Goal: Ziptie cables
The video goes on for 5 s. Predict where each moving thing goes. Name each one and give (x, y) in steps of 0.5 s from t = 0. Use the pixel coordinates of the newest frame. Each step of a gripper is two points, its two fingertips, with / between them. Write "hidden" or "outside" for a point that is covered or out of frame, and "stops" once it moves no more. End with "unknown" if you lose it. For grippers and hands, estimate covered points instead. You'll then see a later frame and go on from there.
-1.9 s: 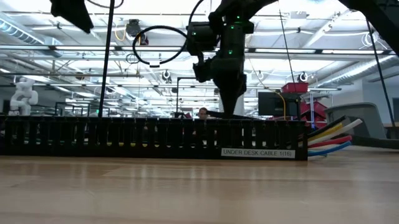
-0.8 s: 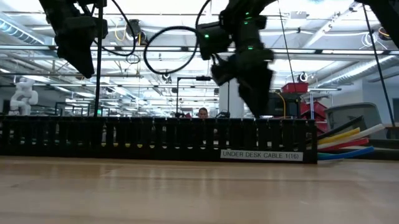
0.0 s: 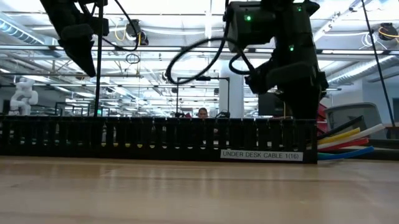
robot's left gripper: (91, 76)/(92, 75) (96, 74)/(98, 73) (96, 74)/(98, 73) (96, 73)/(99, 73) (96, 73)/(98, 73) (97, 72)/(99, 73) (100, 71)/(103, 71) stops
robot's right gripper: (305, 138)/(311, 135) (302, 153)/(303, 149) (278, 120)/(278, 120) (268, 101)/(268, 101) (258, 150)/(261, 148) (228, 112)/(233, 110) (248, 120)/(255, 123) (256, 130)/(256, 130) (272, 140)/(272, 140) (274, 145)/(274, 145) (260, 119)/(261, 119)

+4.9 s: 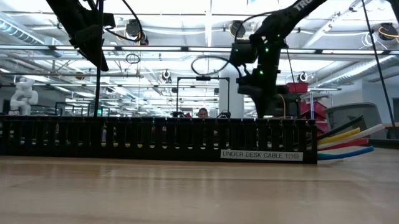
robot's left gripper: (103, 70)/(105, 70) (103, 70)/(105, 70) (103, 70)/(106, 70) (103, 70)/(106, 70) (103, 70)/(106, 70) (103, 70)/(106, 70) (102, 70)/(106, 70) (103, 70)/(106, 70) (120, 61)/(123, 60) (139, 83)/(141, 82) (137, 88)/(138, 87)
robot's right gripper: (259, 121)/(259, 121) (252, 118)/(260, 119) (253, 119)/(262, 120) (269, 132)/(274, 131) (272, 140)/(275, 138) (274, 140)/(275, 139) (285, 142)/(285, 142) (274, 122)/(274, 122) (270, 82)/(270, 82) (254, 69)/(254, 69) (269, 108)/(274, 107)

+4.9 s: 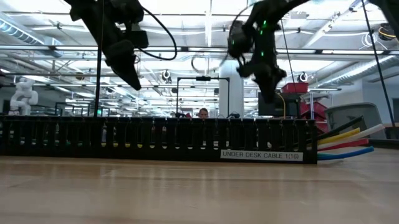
long black tray cover: hidden hidden hidden hidden hidden hidden (269, 84) (261, 72) (247, 76) (239, 77) (235, 79)
robot's left gripper: (137, 89)/(138, 88) (136, 87)/(137, 87) (135, 88)/(136, 87) (135, 88)/(136, 87) (135, 88)/(136, 87) (142, 65)/(144, 63) (153, 51)/(154, 52) (142, 49)/(138, 42) (139, 51)/(140, 41) (146, 43)/(150, 29) (147, 48)/(152, 35)
robot's right gripper: (266, 101)/(270, 100) (269, 125)/(274, 124) (266, 137)/(271, 138) (276, 145)/(280, 146) (283, 145)/(283, 145) (280, 122)/(280, 122) (271, 84)/(271, 84) (267, 80)/(267, 80) (255, 81)/(255, 81) (248, 83)/(248, 83) (246, 85)/(246, 85)

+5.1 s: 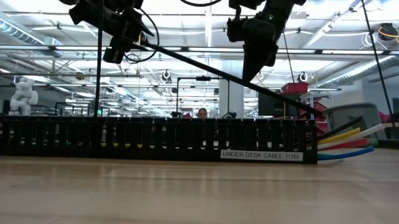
long black tray cover: (235, 80) (227, 75) (228, 76) (217, 79) (191, 82) (174, 84) (184, 71) (185, 66) (172, 51) (161, 38) (160, 34)
robot's left gripper: (146, 49)/(152, 35) (147, 46)/(152, 31) (153, 53)/(154, 50) (153, 47)/(153, 47) (144, 49)/(144, 49) (133, 46)/(133, 46) (143, 19)/(143, 19) (134, 25)/(134, 25) outside outside outside
robot's right gripper: (244, 84)/(244, 84) (235, 81)/(235, 81) (235, 81)/(235, 81) (232, 79)/(232, 80) (221, 69)/(226, 78) (221, 62)/(225, 75) (219, 61)/(223, 77) (211, 58)/(213, 74) (215, 64)/(218, 79) (219, 70)/(224, 84) (214, 77)/(221, 89)

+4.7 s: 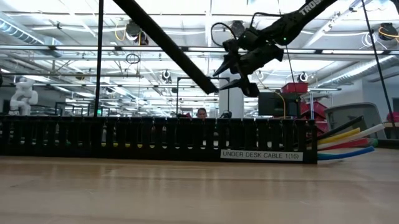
long black tray cover: (159, 36) (161, 33) (164, 30) (166, 27) (165, 25) (164, 23) (161, 22) (158, 18) (152, 16) (143, 17) (153, 54)
robot's left gripper: outside outside outside outside outside outside outside outside outside outside (60, 21)/(47, 13)
robot's right gripper: (214, 76)/(220, 89) (209, 76)/(214, 89) (204, 68)/(207, 81) (202, 51)/(203, 65) (203, 41)/(202, 57) (202, 44)/(202, 60) (199, 46)/(199, 48) (199, 43)/(199, 43) (199, 40)/(199, 40) (199, 40)/(199, 40) (205, 48)/(205, 48)

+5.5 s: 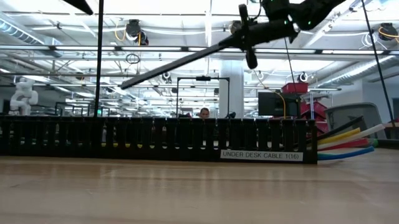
long black tray cover: (175, 65) (169, 69) (167, 68) (176, 78) (192, 107) (204, 119) (216, 130) (219, 135) hidden hidden hidden
robot's left gripper: (91, 13)/(93, 15) (98, 46)/(97, 50) (111, 52)/(108, 55) (116, 49)/(114, 52) (117, 48)/(117, 50) (117, 48)/(117, 50) (117, 48)/(117, 50) (116, 48)/(116, 51) (113, 51)/(112, 54) (113, 51)/(112, 54) (108, 53)/(107, 57)
robot's right gripper: (219, 45)/(219, 45) (213, 41)/(213, 41) (215, 49)/(215, 49) (221, 56)/(221, 56) (230, 92)/(230, 92) (236, 107)/(244, 114) (249, 120)/(266, 129) (259, 126)/(280, 134) (275, 134)/(300, 140) (278, 134)/(302, 140) (245, 90)/(262, 101)

